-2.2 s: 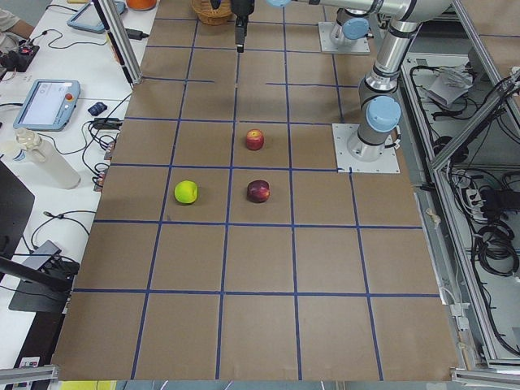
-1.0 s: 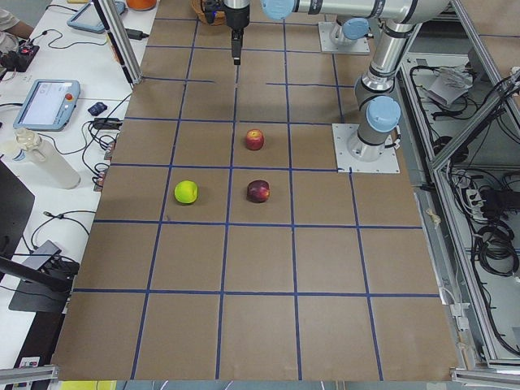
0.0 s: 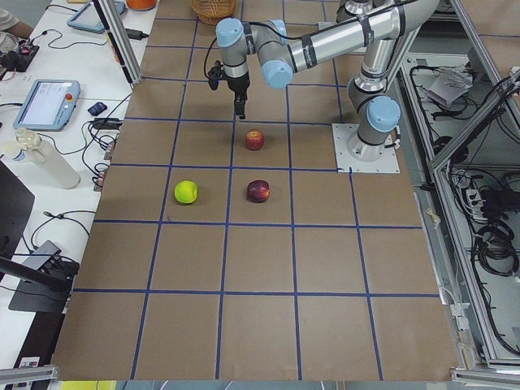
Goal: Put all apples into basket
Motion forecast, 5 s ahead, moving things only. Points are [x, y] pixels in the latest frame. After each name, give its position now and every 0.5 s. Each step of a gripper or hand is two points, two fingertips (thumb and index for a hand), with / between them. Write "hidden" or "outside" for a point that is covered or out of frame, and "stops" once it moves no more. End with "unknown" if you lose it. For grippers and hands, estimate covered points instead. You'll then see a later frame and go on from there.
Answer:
red-yellow apple: [254, 140] [254, 140] [254, 140] [251, 128] [245, 106] [239, 84] [235, 78] stops
robot's left gripper: [243, 119]/[245, 102] [254, 140]/[255, 124] [256, 146]/[257, 132] [251, 141]/[251, 128] [245, 109]/[241, 97] [243, 86]/[238, 76] [240, 82]/[234, 72] [239, 80]/[232, 68] [228, 68]/[224, 54] [229, 78]/[231, 64] [235, 100]/[241, 85]
robot's right gripper: outside outside outside outside outside outside outside outside outside [234, 23]/[237, 12] [234, 51]/[238, 39]

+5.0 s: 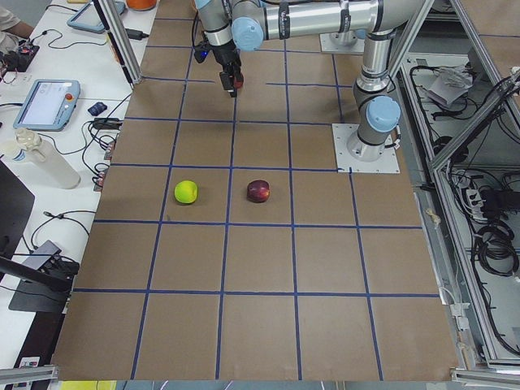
dark red apple: [258, 191] [258, 191] [259, 191] [260, 190] [261, 190] [260, 181] [259, 170] [257, 156] [248, 111] [242, 89] [237, 75]
robot's left gripper: [235, 98]/[240, 84] [238, 131]/[244, 114] [237, 172]/[244, 154] [248, 191]/[255, 173] [253, 196]/[260, 178] [254, 197]/[261, 180] [256, 191]/[260, 177] [251, 162]/[254, 149] [246, 117]/[244, 105] [242, 89]/[238, 77] [236, 83]/[233, 71]
robot's right gripper: [234, 49]/[238, 37] [235, 67]/[237, 54] [231, 78]/[233, 66] [233, 82]/[235, 70] [235, 82]/[237, 72] [228, 66]/[230, 57] [213, 18]/[218, 11] outside outside outside outside

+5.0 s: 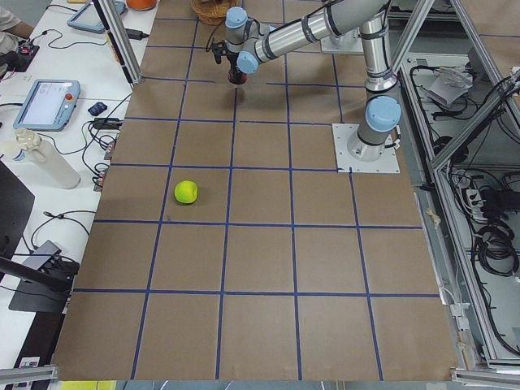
green apple: [186, 192] [186, 192] [186, 192] [186, 192] [186, 192] [186, 192] [186, 192] [186, 192] [186, 192] [188, 180] [193, 155]
robot's left gripper: [236, 83]/[233, 71] [236, 81]/[232, 67] [230, 75]/[228, 58] [220, 94]/[222, 76] [208, 137]/[210, 117] [190, 158]/[195, 139] [182, 186]/[187, 166] [182, 195]/[188, 176] [184, 200]/[190, 181] [185, 198]/[190, 181] [189, 171]/[194, 154]
robot's right gripper: outside outside outside [213, 12]/[214, 2] [225, 41]/[222, 31] [234, 63]/[228, 53] [237, 71]/[232, 61] [237, 76]/[232, 66] [235, 75]/[230, 65] [232, 72]/[228, 61] [234, 77]/[230, 66]

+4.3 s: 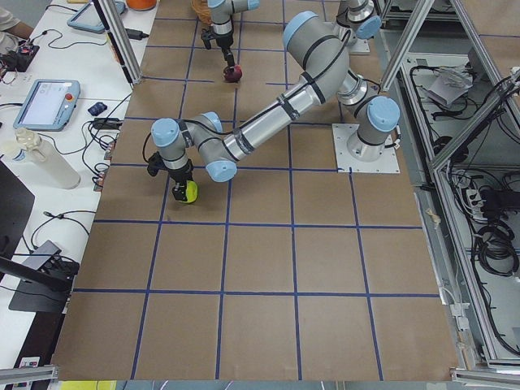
green apple: [186, 192] [191, 166] [196, 141] [204, 114] [216, 86] [225, 74] [232, 74] [238, 73] stops
robot's left gripper: [185, 200]/[191, 182] [186, 185]/[191, 168] [194, 154]/[198, 138] [207, 114]/[209, 99] [219, 90]/[221, 77] [233, 76]/[233, 65] [241, 77]/[242, 66] [237, 74]/[238, 61] [235, 68]/[236, 54] [246, 62]/[249, 46] [258, 65]/[261, 49]
robot's right gripper: [232, 72]/[228, 62] [233, 75]/[229, 64] [234, 79]/[230, 68] [225, 58]/[223, 49] [215, 5]/outside outside [214, 2]/outside outside outside [219, 23]/[219, 13] [237, 53]/[235, 43]

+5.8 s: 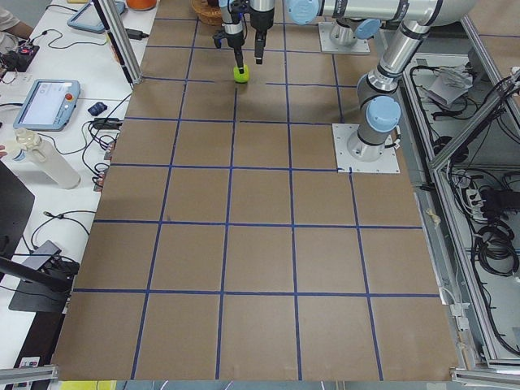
green apple: [241, 73] [241, 73] [237, 62] [225, 34] [214, 6] [213, 2] [213, 3] [212, 8] stops
human hand: [4, 147]/[7, 154] [19, 147]/[29, 160] [29, 146]/[43, 165] outside outside outside outside outside outside outside outside
robot's right gripper: [242, 74]/[241, 64] [241, 80]/[240, 70] [236, 77]/[235, 69] [217, 42]/[218, 33] [207, 8]/[209, 0] [210, 5]/outside [211, 9]/[212, 1] [211, 8]/outside outside outside outside

